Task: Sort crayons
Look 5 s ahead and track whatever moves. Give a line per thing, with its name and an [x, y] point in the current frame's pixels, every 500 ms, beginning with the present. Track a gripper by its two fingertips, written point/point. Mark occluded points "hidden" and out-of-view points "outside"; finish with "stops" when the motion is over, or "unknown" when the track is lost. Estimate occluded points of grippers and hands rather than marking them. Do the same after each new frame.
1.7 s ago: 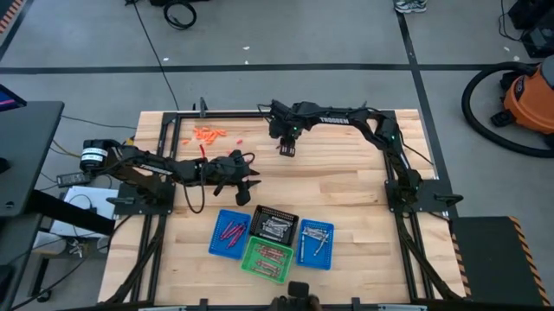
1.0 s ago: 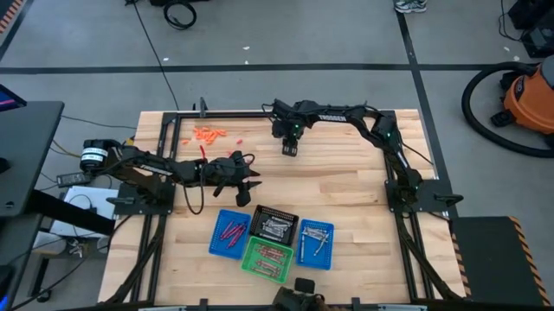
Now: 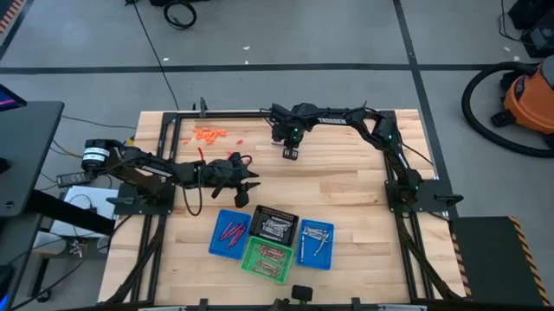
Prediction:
magenta crayon: [280, 145] [274, 153] [268, 163] [262, 172] [258, 174] [256, 176] [257, 176] [261, 176] [245, 206] [234, 218] [231, 222]
robot's left gripper: [259, 176]/[260, 183] [256, 172]/[258, 179] [254, 168]/[257, 177] [257, 165]/[261, 176] [257, 167]/[260, 178] [257, 170]/[259, 176] [258, 174]/[258, 175] [256, 176]/[257, 178] [242, 202]/[242, 203] [225, 223]/[226, 224] [226, 224]/[227, 226]
robot's right gripper: [289, 146]/[289, 146] [284, 150]/[284, 150] [279, 163]/[279, 163] [274, 170]/[274, 170] [270, 173]/[270, 172] [268, 174]/[268, 174] [268, 175]/[268, 172] [276, 161]/[276, 156] [290, 165]/[291, 160] [285, 171]/[287, 166] [284, 174]/[285, 169]

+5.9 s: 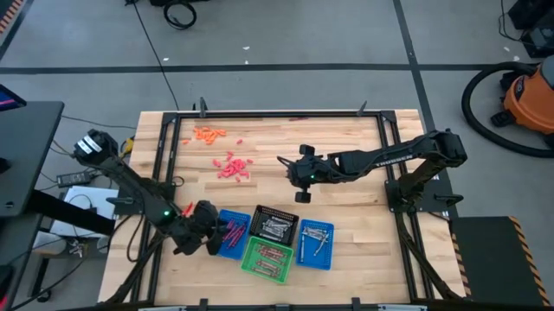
robot's left gripper: [228, 223]/[231, 230] [246, 197]/[249, 205] [253, 157]/[257, 164] [254, 142]/[257, 149] [257, 147]/[260, 154] stops
robot's right gripper: [287, 176]/[287, 171] [298, 169]/[298, 164] [304, 158]/[305, 153] [304, 132]/[305, 129] [290, 129]/[291, 127] [288, 126]/[292, 120] [289, 121]/[294, 115] [291, 121]/[296, 116] [293, 131]/[297, 125] [291, 128]/[295, 122] [292, 121]/[296, 115]

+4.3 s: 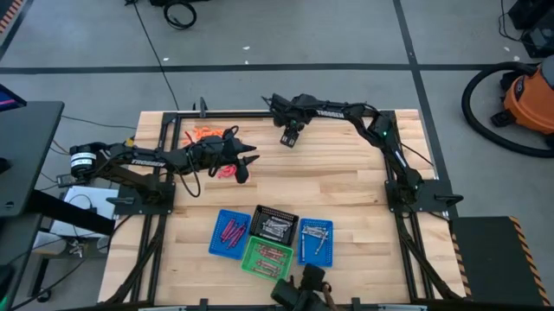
robot's left gripper: [256, 148]/[259, 156] [256, 148]/[259, 155] [256, 148]/[260, 155] [256, 148]/[259, 156] [255, 151]/[258, 158] [255, 150]/[258, 158] [255, 150]/[259, 158] [257, 162]/[259, 170] [259, 176]/[260, 185] stops
robot's right gripper: [293, 134]/[296, 127] [293, 123]/[297, 117] [294, 124]/[297, 120] [296, 131]/[298, 126] [298, 170]/[298, 164] [303, 195]/[302, 189] [303, 195]/[302, 191] [302, 192]/[302, 191] [295, 182]/[295, 182] [279, 182]/[279, 181] [272, 179]/[272, 179]

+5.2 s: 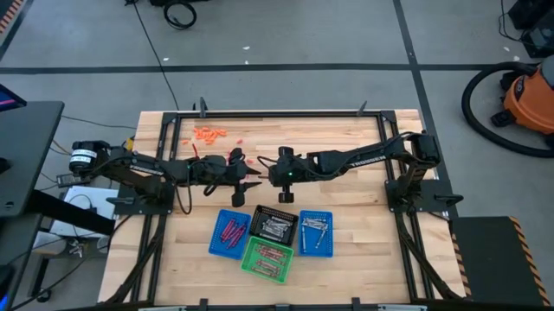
dark red crayon: [267, 177] [263, 179] [262, 180] [251, 193] [238, 214] [229, 232] [230, 232] [232, 232] stops
robot's left gripper: [261, 174]/[262, 183] [261, 175]/[262, 182] [262, 176]/[262, 178] [252, 186]/[252, 187] [231, 221]/[231, 223] [226, 232]/[225, 234] [221, 237]/[221, 239] [222, 235]/[222, 237] [225, 232]/[224, 238] [228, 221]/[227, 228] [235, 189]/[234, 196]
robot's right gripper: [270, 176]/[270, 176] [265, 177]/[265, 176] [265, 179]/[265, 177] [279, 180]/[280, 174] [279, 189]/[280, 183] [279, 193]/[279, 187] [278, 193]/[279, 187] [277, 193]/[277, 187] [277, 193]/[278, 187] [283, 186]/[284, 180] [302, 166]/[303, 161]

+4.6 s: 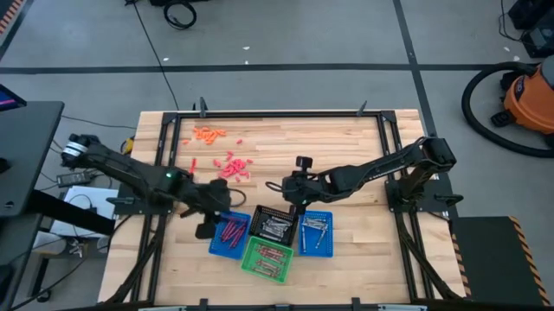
robot's left gripper: [230, 214]/[229, 222] [237, 182]/[236, 190] [235, 137]/[236, 145] [221, 123]/[224, 129] [209, 126]/[213, 130] stops
robot's right gripper: [284, 185]/[285, 179] [306, 162]/[308, 158] [326, 139]/[328, 135] [343, 128]/[346, 125] [350, 128]/[352, 125] [351, 126]/[353, 123] [360, 117]/[362, 116] stops

